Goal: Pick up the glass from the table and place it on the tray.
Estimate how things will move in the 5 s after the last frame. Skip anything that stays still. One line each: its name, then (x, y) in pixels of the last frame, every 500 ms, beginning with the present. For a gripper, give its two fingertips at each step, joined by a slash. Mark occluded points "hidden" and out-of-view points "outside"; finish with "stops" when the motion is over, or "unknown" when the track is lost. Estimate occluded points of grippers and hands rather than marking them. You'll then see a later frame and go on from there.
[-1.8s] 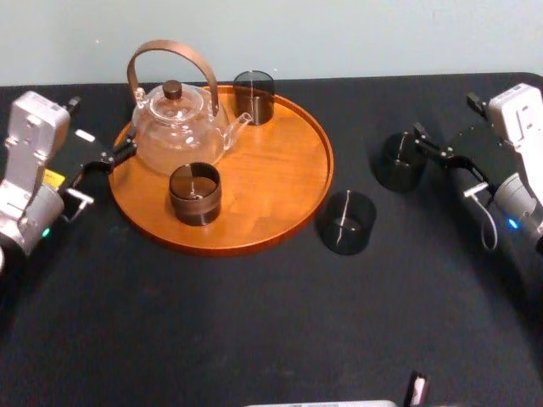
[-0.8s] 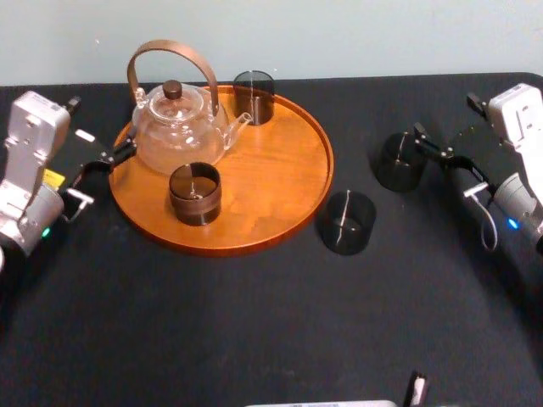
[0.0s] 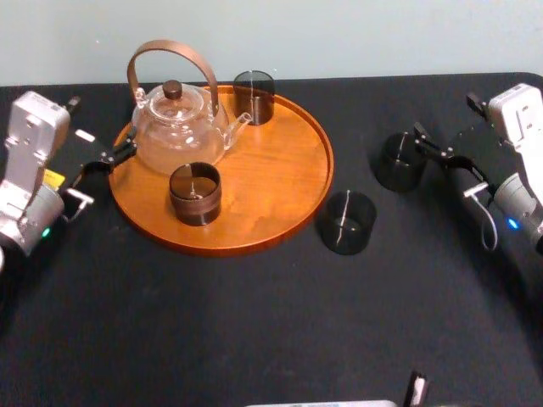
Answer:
robot's right gripper: (420, 130)/(469, 104) (409, 138)/(457, 111) (395, 163)/(442, 132) (380, 193)/(426, 161) (363, 219)/(407, 185) (355, 232)/(398, 197) (350, 243)/(391, 210) (347, 244)/(387, 212) (341, 243)/(380, 211) (336, 239)/(374, 208) (327, 234)/(364, 203)

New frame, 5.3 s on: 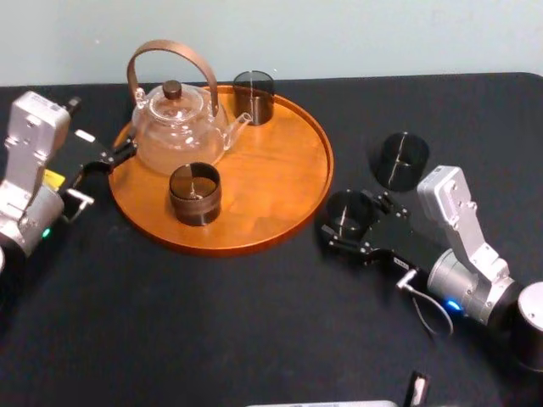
smoky gray glass: (348, 222) (348, 222) (349, 221) (349, 221) (349, 219) (346, 204) (325, 189) (298, 181) (282, 179) (277, 182) (277, 185)
robot's right gripper: (325, 232)/(362, 201) (325, 231)/(362, 200) (324, 232)/(361, 202) (325, 232)/(361, 202) (326, 230)/(359, 203) (324, 214)/(358, 185) (305, 197)/(339, 167) (274, 194)/(306, 162) (258, 191)/(289, 158) (251, 193)/(282, 161) (253, 196)/(283, 165)

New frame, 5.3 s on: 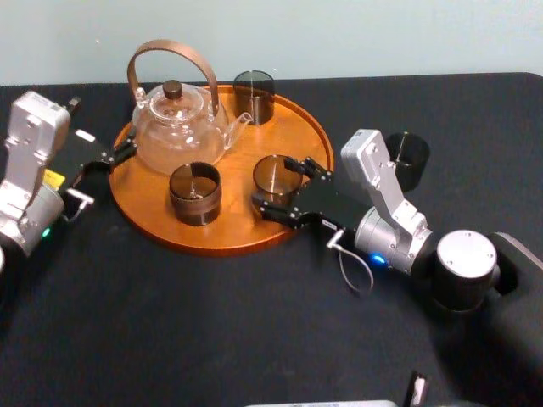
robot's right gripper: (255, 198)/(285, 168) (255, 198)/(285, 167) (254, 200)/(288, 166) (263, 211)/(296, 178) (290, 210)/(325, 177) (352, 195)/(394, 168) (379, 198)/(422, 174) (408, 190)/(452, 171) (420, 182)/(464, 165) (402, 176)/(443, 159) (393, 175)/(434, 157)

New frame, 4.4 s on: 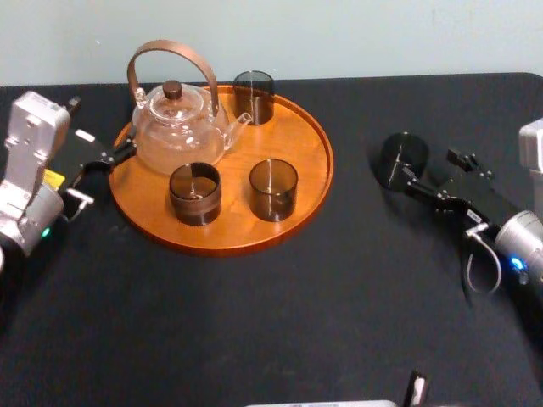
smoky gray glass: (402, 162) (402, 162) (402, 162) (403, 161) (404, 160) (406, 159) (406, 159) (390, 149) (369, 138) (349, 126) (333, 121)
robot's right gripper: (406, 176)/(448, 159) (394, 175)/(434, 158) (390, 172)/(431, 154) (388, 167)/(429, 149) (388, 161)/(427, 144) (387, 161)/(426, 143) (389, 160)/(425, 144) (387, 156)/(423, 139) (368, 139)/(403, 118) (333, 132)/(365, 106) (312, 127)/(341, 100)

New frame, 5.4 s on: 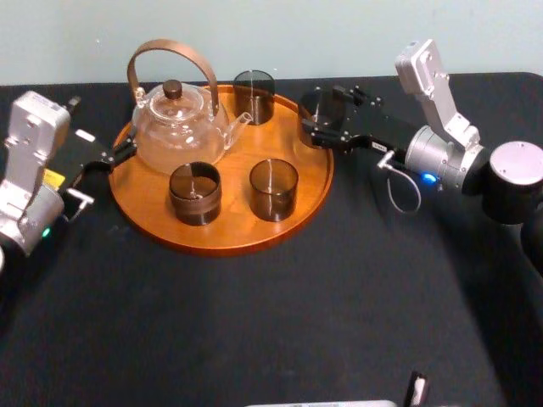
smoky gray glass: (321, 119) (313, 116) (302, 117) (296, 124) (296, 131) (296, 135) (295, 139) stops
robot's right gripper: (305, 126)/(334, 98) (299, 123)/(327, 95) (287, 124)/(313, 96) (282, 133)/(308, 105) (281, 138)/(307, 111) (282, 140)/(308, 113) (281, 141)/(310, 111) (290, 141)/(320, 112) (308, 136)/(340, 104) (379, 125)/(421, 94) (441, 124)/(490, 100)

